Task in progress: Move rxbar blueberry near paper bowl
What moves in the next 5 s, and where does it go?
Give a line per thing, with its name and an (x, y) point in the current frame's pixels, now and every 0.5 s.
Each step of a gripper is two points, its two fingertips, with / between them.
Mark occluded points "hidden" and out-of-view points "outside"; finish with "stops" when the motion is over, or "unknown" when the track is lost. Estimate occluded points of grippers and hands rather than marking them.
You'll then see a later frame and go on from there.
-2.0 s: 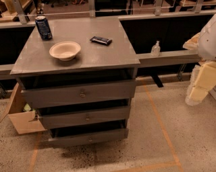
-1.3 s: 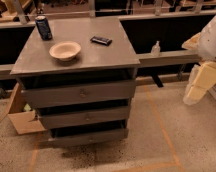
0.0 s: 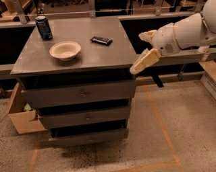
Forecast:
robot gripper: (132, 72)/(140, 35) (127, 62)/(143, 36) (127, 56)/(146, 34) (127, 53)/(148, 31) (126, 49)/(146, 28) (120, 48)/(139, 29) (114, 48)/(132, 29) (109, 47)/(127, 28) (105, 46)/(122, 27) (101, 46)/(117, 28) (100, 45)/(112, 31)

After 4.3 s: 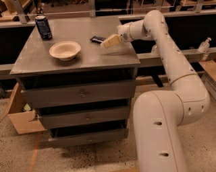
dark blue rxbar: (101, 41) (101, 41) (101, 41) (101, 41) (99, 42) (97, 42) (98, 43) (99, 44) stops
robot gripper: (102, 46)/(118, 27) (100, 45)/(114, 30) (99, 45)/(109, 33) (98, 45)/(106, 35) (98, 43)/(103, 37) (99, 42)/(101, 38) (101, 41)/(101, 39) (100, 35)/(101, 32) (97, 31)/(98, 28) (97, 30)/(97, 27) (100, 29)/(101, 27)

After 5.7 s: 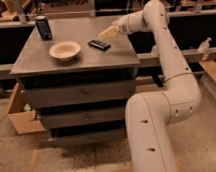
robot gripper: (100, 36)/(113, 23) (98, 42)/(118, 21) (97, 48)/(116, 28) (98, 49)/(117, 29) (98, 55)/(117, 36) (98, 57)/(117, 39) (99, 54)/(119, 36) (97, 52)/(117, 35) (96, 50)/(115, 34) (95, 49)/(111, 35) (95, 49)/(109, 37)

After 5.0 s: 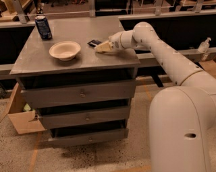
dark blue rxbar: (99, 45) (99, 45) (99, 45) (98, 45) (99, 44) (97, 40) (93, 37) (87, 34) (81, 36) (79, 38) (81, 41)
robot gripper: (95, 49)/(109, 37) (95, 49)/(108, 38) (95, 49)/(104, 41) (97, 47)/(103, 40) (98, 46)/(104, 39) (97, 42)/(102, 34) (94, 39)/(98, 30) (88, 37)/(90, 27) (82, 38)/(84, 28) (80, 41)/(82, 31) (82, 43)/(84, 34)

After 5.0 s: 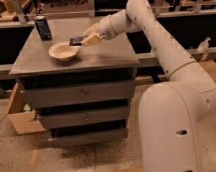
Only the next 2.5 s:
dark blue rxbar: (81, 41) (83, 42) (87, 52) (89, 54) stops
white paper bowl: (65, 51) (65, 51) (70, 46) stops
robot gripper: (82, 43)/(84, 34) (83, 45)/(86, 36) (83, 49)/(87, 35) (86, 56)/(93, 28) (94, 52)/(103, 25) (102, 48)/(113, 24)

